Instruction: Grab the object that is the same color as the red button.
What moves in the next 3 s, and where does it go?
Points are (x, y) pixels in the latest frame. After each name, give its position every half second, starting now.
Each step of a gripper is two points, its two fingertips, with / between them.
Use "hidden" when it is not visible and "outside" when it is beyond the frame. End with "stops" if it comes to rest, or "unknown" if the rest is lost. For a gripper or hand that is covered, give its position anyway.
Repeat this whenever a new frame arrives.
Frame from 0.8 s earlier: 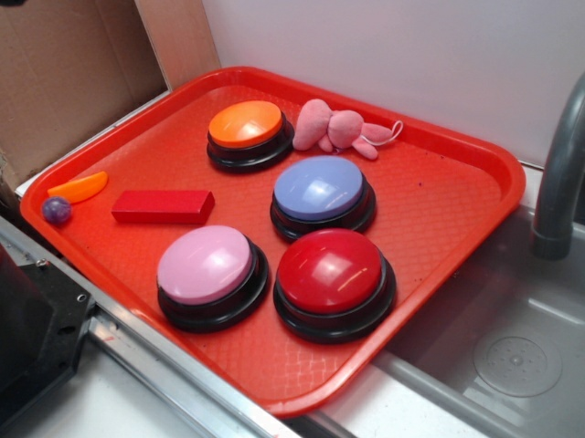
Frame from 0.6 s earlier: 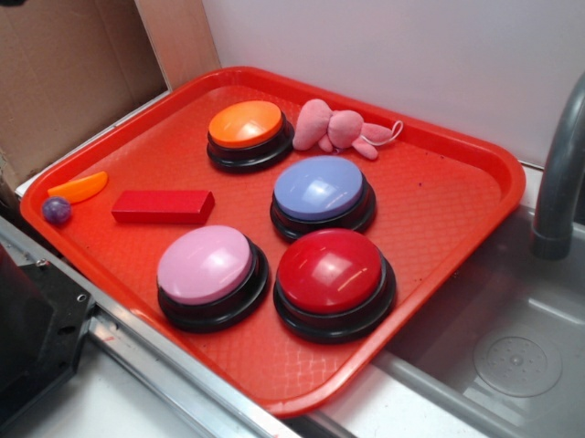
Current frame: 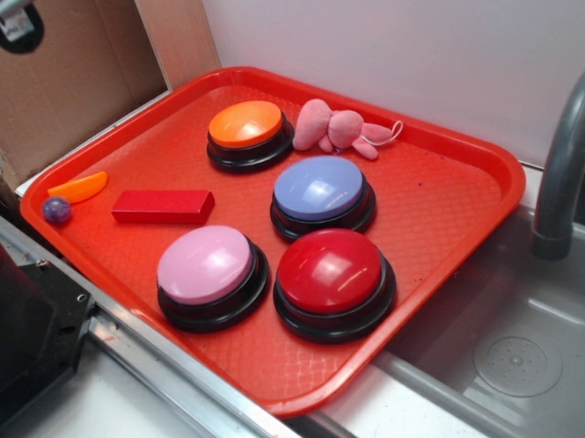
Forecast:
red rectangular block: (164, 206) (164, 206) (164, 205) (164, 205) (165, 204) (153, 180) (121, 111)
robot's right gripper: (2, 21)/(34, 42) (85, 73)/(86, 111) (147, 124)/(134, 174) (170, 173)/(153, 219) (173, 188)/(155, 228) (169, 193)/(155, 224) (120, 114)/(129, 136)

